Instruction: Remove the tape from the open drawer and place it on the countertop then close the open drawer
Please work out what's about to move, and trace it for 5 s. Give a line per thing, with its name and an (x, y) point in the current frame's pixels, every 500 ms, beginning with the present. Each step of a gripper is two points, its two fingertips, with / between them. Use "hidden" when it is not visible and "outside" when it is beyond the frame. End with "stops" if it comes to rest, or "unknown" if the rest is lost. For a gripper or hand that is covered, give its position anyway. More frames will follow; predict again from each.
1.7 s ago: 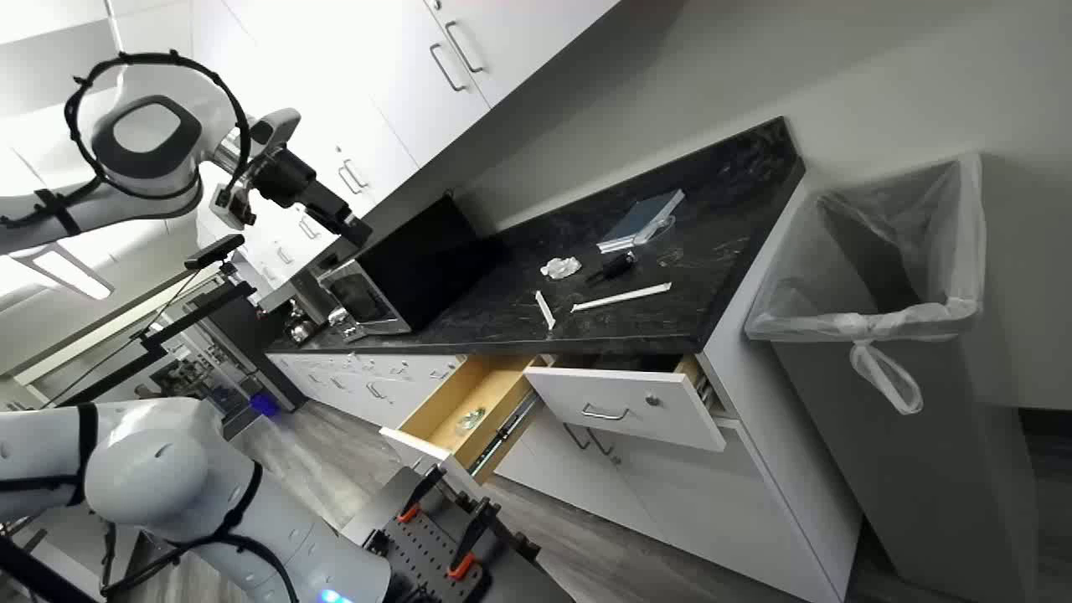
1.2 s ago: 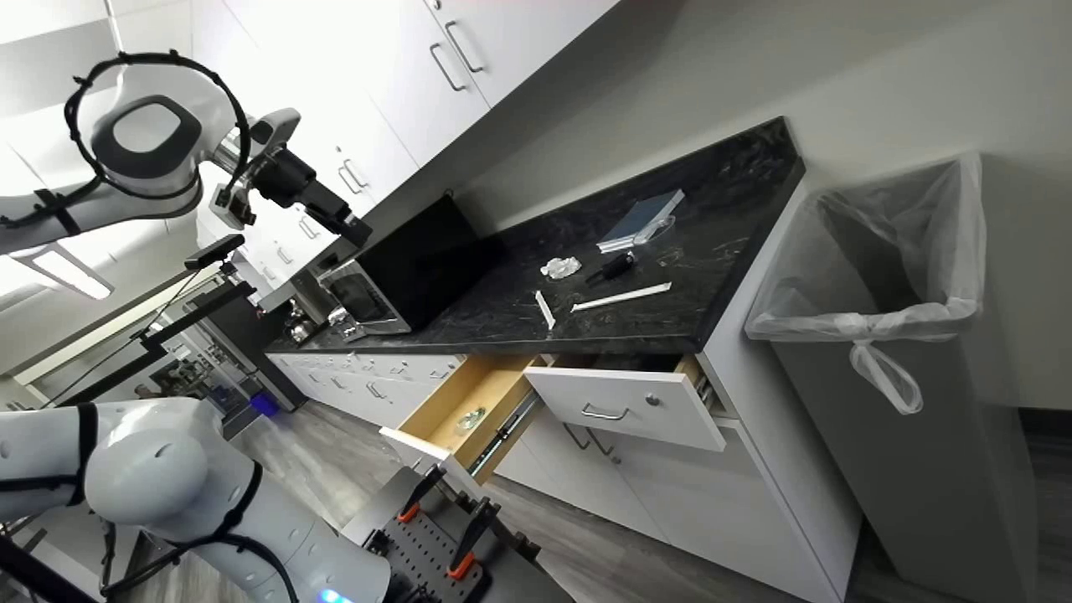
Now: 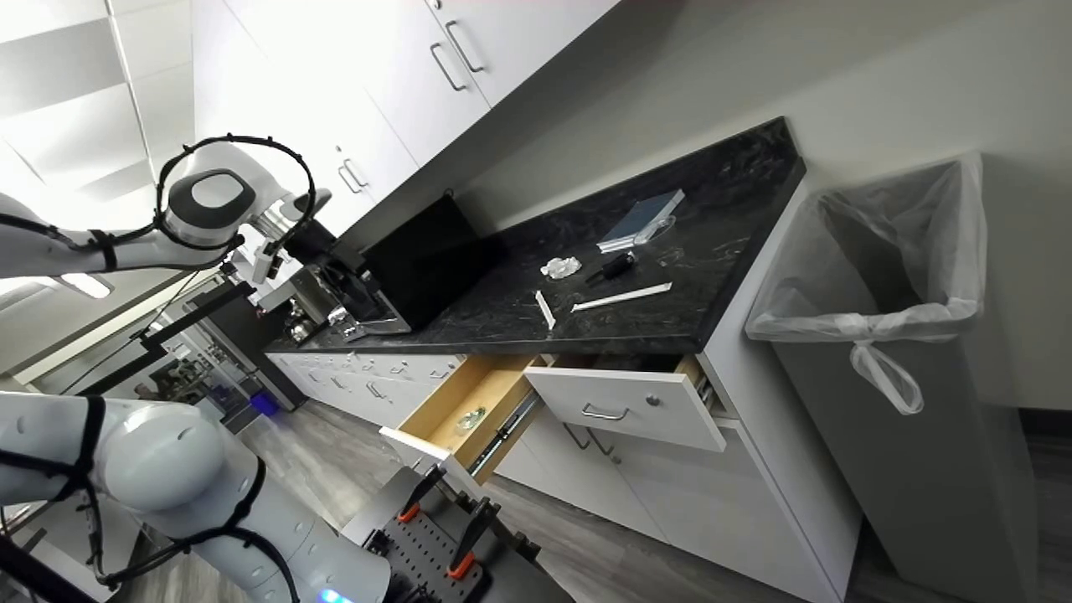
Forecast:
gripper: (379, 289)/(365, 301) (391, 295)/(374, 302) (427, 344)/(406, 341) (439, 385)/(419, 378) (443, 390)/(425, 380) (459, 408)/(446, 396) (470, 413)/(460, 400) (477, 418)/(467, 404) (480, 421)/(471, 406) (477, 417)/(468, 402) (468, 419)/(461, 403)

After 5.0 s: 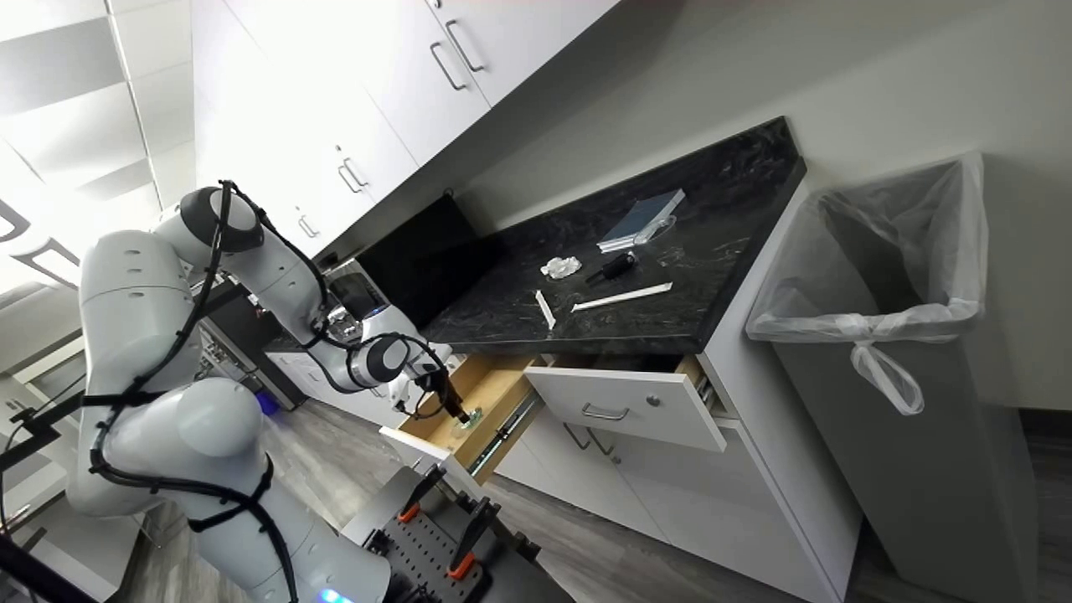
clear tape dispenser: (471, 419) (471, 419) (471, 419) (471, 419) (470, 418) (466, 412) (451, 388) (439, 361) (464, 303) (482, 292) (491, 296)
gripper: (468, 419)/(461, 403) (470, 422)/(464, 406) (472, 423)/(466, 407) (475, 425)/(469, 409) (477, 426)/(471, 414) (473, 422)/(467, 410) (450, 373)/(442, 365) (448, 358)/(440, 350) (473, 297)/(465, 286) (486, 292)/(483, 282) (510, 311)/(507, 300)

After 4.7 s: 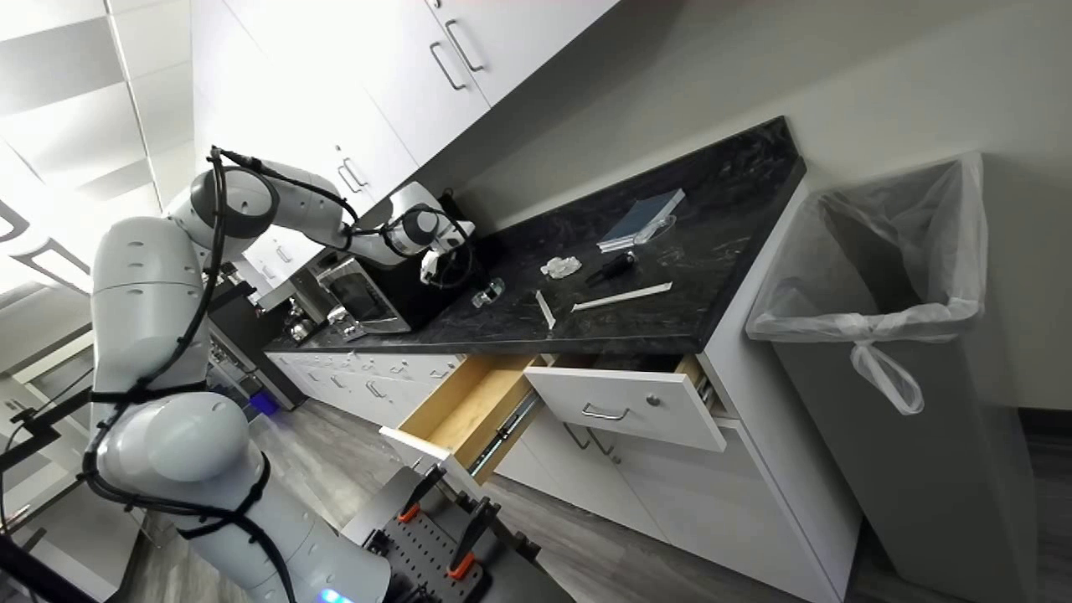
gripper: (494, 296)/(491, 285) (512, 311)/(508, 299) (494, 297)/(486, 284) (444, 308)/(436, 297) (421, 328)/(413, 318) (408, 354)/(399, 348) (382, 414)/(372, 413) (386, 422)/(371, 424) (376, 434)/(364, 436) (368, 451)/(365, 452) (373, 453)/(373, 453)

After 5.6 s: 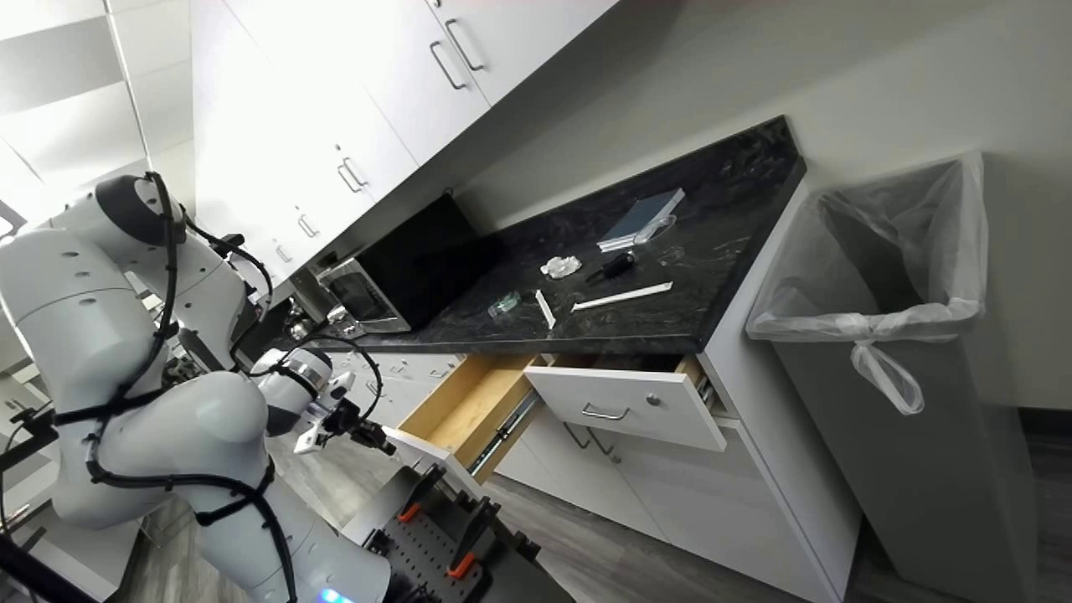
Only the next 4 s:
wooden drawer with white front: (467, 419) (475, 414) (483, 406) (493, 394) (504, 382) (514, 371) (521, 364) stops
gripper: (393, 451)/(392, 451) (411, 449)/(411, 450) (422, 438)/(422, 438) (442, 414)/(442, 414) (465, 395)/(464, 395) (484, 383)/(484, 383) (495, 373)/(494, 373) (468, 373)/(468, 373) (416, 387)/(416, 387)

